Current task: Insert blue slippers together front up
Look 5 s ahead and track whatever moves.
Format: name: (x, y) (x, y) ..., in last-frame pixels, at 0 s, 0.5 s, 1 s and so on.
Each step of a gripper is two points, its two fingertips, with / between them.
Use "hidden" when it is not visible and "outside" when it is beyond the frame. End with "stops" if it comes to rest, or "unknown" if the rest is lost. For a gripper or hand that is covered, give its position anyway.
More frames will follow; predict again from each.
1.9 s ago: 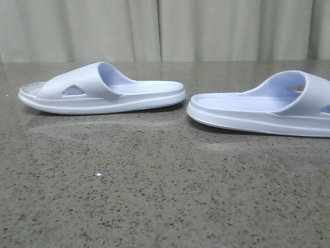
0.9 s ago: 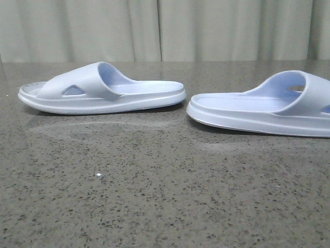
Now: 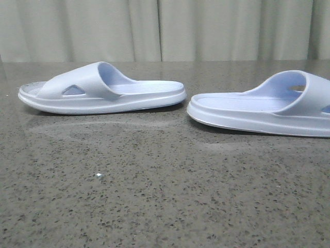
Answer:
left gripper: outside outside outside outside outside (12, 53)/(0, 88) (20, 57)/(0, 92) (33, 64)/(6, 99) (42, 69)/(13, 104) (46, 68)/(18, 103) (47, 68)/(18, 103)

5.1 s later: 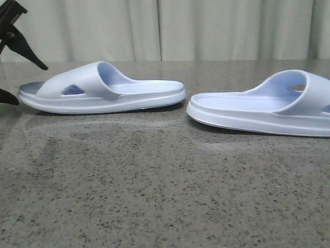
pale blue slipper: (102, 92) (102, 92) (102, 92) (103, 91) (108, 91) (115, 88) (114, 52) (112, 16) (108, 8) (102, 20) (97, 32)
left gripper: (47, 68)/(18, 103) (48, 68)/(19, 103) (51, 69)/(22, 104) (57, 70)/(29, 103) (48, 86)/(39, 104) (55, 89)/(48, 101) outside outside outside outside outside

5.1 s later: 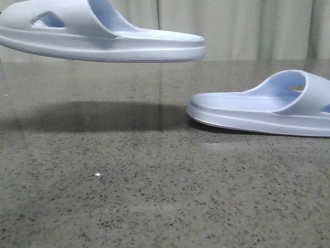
pale blue slipper: (95, 34) (95, 34) (95, 35) (95, 35) (95, 35) (95, 35) (95, 35) (95, 35) (95, 35) (96, 34) (100, 27)
pale blue slipper: (274, 109) (274, 109) (274, 109) (274, 109) (274, 109) (274, 109) (270, 107) (269, 97) (272, 86) hidden hidden

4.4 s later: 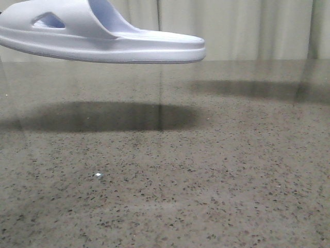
pale blue slipper: (95, 35) (99, 29) (103, 22) (110, 18) (108, 37) (117, 30) (129, 14) (144, 6) (144, 7) (129, 18) (122, 28)
pale blue slipper: hidden hidden (188, 3) (184, 1) (187, 6) hidden hidden hidden hidden (180, 3) (183, 7)

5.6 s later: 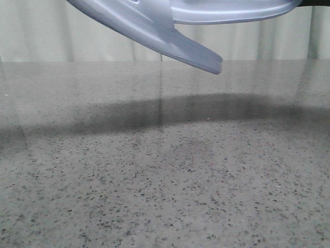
pale blue slipper: (142, 25) (178, 9) (155, 27) (149, 81) (160, 100) (160, 105) (159, 112) stops
pale blue slipper: (222, 6) hidden (241, 13) (237, 62) (238, 74) (238, 79) (236, 83) stops
left gripper: outside outside outside (81, 48)/(73, 64) (90, 82)/(82, 97) (92, 78)/(80, 101) (95, 60)/(70, 110) (57, 52)/(38, 94) (7, 12)/(0, 54) outside outside

